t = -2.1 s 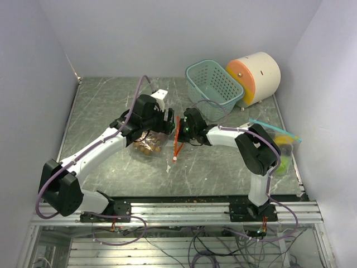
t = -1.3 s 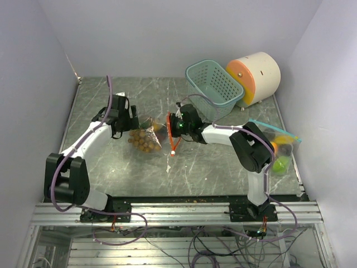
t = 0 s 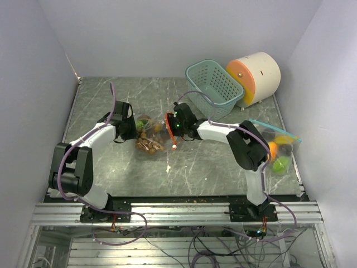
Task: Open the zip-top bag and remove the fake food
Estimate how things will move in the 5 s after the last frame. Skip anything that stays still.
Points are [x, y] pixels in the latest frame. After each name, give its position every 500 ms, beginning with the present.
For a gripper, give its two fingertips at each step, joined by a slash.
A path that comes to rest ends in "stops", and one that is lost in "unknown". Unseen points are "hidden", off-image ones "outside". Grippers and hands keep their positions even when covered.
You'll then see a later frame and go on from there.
clear zip-top bag with orange zipper: [156, 134] [157, 135] [157, 135] [157, 135] [157, 135] [156, 135] [154, 137] [157, 138] [160, 134] [162, 128] [161, 127]
dark red fake plum: [165, 132] [195, 117] [213, 90] hidden hidden [205, 89] [206, 86] [207, 88] [206, 88] [206, 88] hidden
bunch of yellow-brown fake longans: [149, 142] [148, 142] [148, 142] [148, 142] [148, 142] [148, 143] [147, 144] [154, 144] [167, 138] [177, 130] [173, 130]
round orange fake fruit: [157, 128] [158, 128] [158, 128] [158, 128] [158, 128] [157, 129] [154, 132] [161, 132] [165, 127] [164, 122] [163, 121]
round green fake fruit: [141, 125] [142, 125] [142, 125] [142, 125] [142, 125] [142, 126] [142, 127] [145, 128] [149, 130] stops
beige fake fruit half: [144, 120] [146, 120] [146, 120] [146, 120] [146, 120] [146, 120] [147, 121] [149, 122] stops
robot's right gripper: [162, 132]/[170, 133] [193, 112]/[200, 115] [213, 79]/[221, 83] [213, 84]/[228, 87] [183, 108]/[192, 106] [163, 134]/[169, 132] [153, 146]/[158, 145] [160, 141]/[162, 141] [180, 130]/[182, 130] [185, 116]/[186, 116] [170, 125]/[171, 125]

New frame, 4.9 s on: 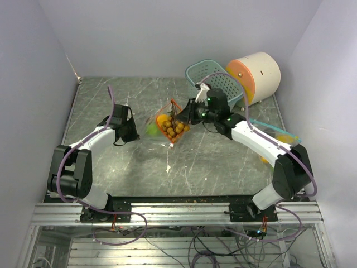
clear zip-top bag with orange zipper: [162, 126] [160, 133] [163, 133] [165, 133] [164, 133] [163, 133] [162, 135] [161, 134] stops
bunch of yellow-brown fake longans: [174, 127] [169, 140] [184, 116] [197, 97] [214, 92] [214, 97] hidden [214, 99] stops
round orange fake fruit: [163, 120] [162, 123] [164, 124] [164, 125] [164, 126] [163, 126] [163, 127] [163, 125] [161, 124] [159, 125] [164, 130]
robot's right gripper: [176, 117]/[178, 117] [164, 134]/[165, 134] [191, 107]/[193, 107] [203, 84]/[205, 84] [213, 82]/[218, 83] [207, 85]/[216, 86] [175, 129]/[178, 128] [166, 133]/[168, 133] [161, 137]/[166, 136] [161, 140]/[164, 138] [171, 140]/[174, 139]

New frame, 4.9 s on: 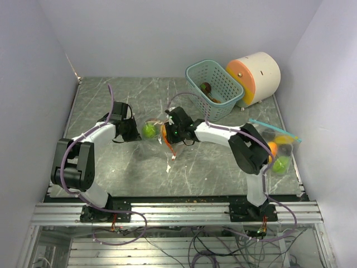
small red fake berries with leaves: hidden [180, 118] [202, 88] [209, 88] [212, 94] [215, 99] stops
round orange fake fruit: [165, 130] [164, 130] [164, 130] [163, 129] [163, 129] [163, 129] [163, 129] [163, 129] [164, 127] [171, 128] [175, 127]
round green fake fruit: [149, 131] [150, 131] [150, 131] [150, 131] [150, 131] [151, 130] [150, 129] [150, 128] [151, 122] [156, 124] [158, 124]
beige fake fruit half: [152, 125] [152, 125] [152, 125] [152, 124] [152, 124] [152, 124] [151, 123] [151, 121] [147, 117] [147, 120] [147, 122]
robot's left gripper: [141, 139]/[141, 139] [141, 141]/[141, 141] [141, 141]/[141, 141] [141, 141]/[141, 141] [142, 141]/[142, 141] [142, 141]/[142, 141] [140, 140]/[140, 140] [140, 140]/[140, 140] [145, 121]/[145, 121] [143, 132]/[143, 132] [142, 132]/[142, 132]
robot's right gripper: [168, 141]/[172, 139] [187, 119]/[191, 118] [207, 84]/[211, 84] [203, 85]/[218, 85] [177, 120]/[185, 117] [164, 138]/[171, 135] [165, 131]/[173, 128] [178, 129]/[179, 129] [171, 138]/[173, 138] [167, 133]/[173, 133] [172, 129]/[180, 127]

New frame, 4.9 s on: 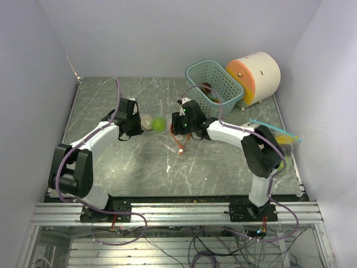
round orange fake fruit: [175, 127] [172, 128] [171, 126] [169, 124] [176, 110] hidden hidden [221, 98] stops
round green fake fruit: [158, 125] [158, 124] [157, 124] [154, 123] [153, 123] [153, 123] [153, 123] [153, 123] [153, 124] [162, 128] [167, 130]
beige fake fruit half: [147, 122] [146, 122] [145, 122] [143, 122] [142, 122] [142, 122] [142, 122] [142, 122] [142, 122] [150, 123] [154, 124]
robot's right gripper: [171, 130]/[179, 128] [175, 126]/[183, 124] [168, 129]/[181, 125] [165, 128]/[175, 125] [170, 121]/[180, 119] [203, 84]/[214, 84] [207, 88]/[224, 88] [181, 111]/[194, 108] [180, 122]/[182, 121] [176, 127]/[178, 126] [172, 130]/[178, 129]

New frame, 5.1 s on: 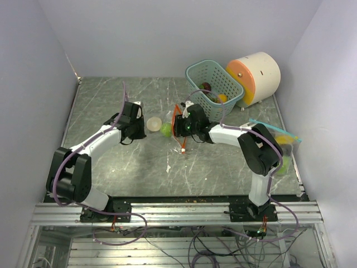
round green fake fruit: [167, 130] [169, 129] [171, 126] [180, 119] [210, 84] [215, 92] [217, 95] stops
robot's right gripper: [171, 132]/[177, 131] [164, 131]/[176, 128] [161, 132]/[173, 128] [172, 123]/[182, 120] [205, 79]/[216, 79] [202, 80]/[218, 81] [178, 115]/[190, 112] [176, 127]/[179, 127] [167, 132]/[169, 132] [166, 132]/[169, 132] [161, 129]/[168, 129]

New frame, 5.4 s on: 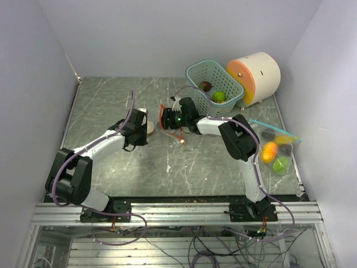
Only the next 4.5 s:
clear zip-top bag with orange zipper: [161, 128] [159, 128] [157, 130] [155, 133] [154, 132] [153, 129] [154, 129] [155, 129] [156, 130] [151, 130]
robot's left gripper: [145, 142]/[145, 142] [145, 143]/[145, 143] [140, 123]/[148, 123] [139, 124]/[139, 124] [137, 137]/[137, 137] [139, 133]/[139, 133] [142, 137]/[142, 137] [142, 137]/[142, 137] [146, 137]/[146, 137] [149, 141]/[149, 141]
robot's right gripper: [155, 127]/[162, 127] [151, 126]/[156, 126] [154, 128]/[155, 128] [154, 130]/[156, 130] [153, 129]/[155, 130] [148, 128]/[153, 128] [145, 122]/[148, 122] [149, 130]/[150, 130] [145, 122]/[151, 122] [144, 125]/[149, 124]

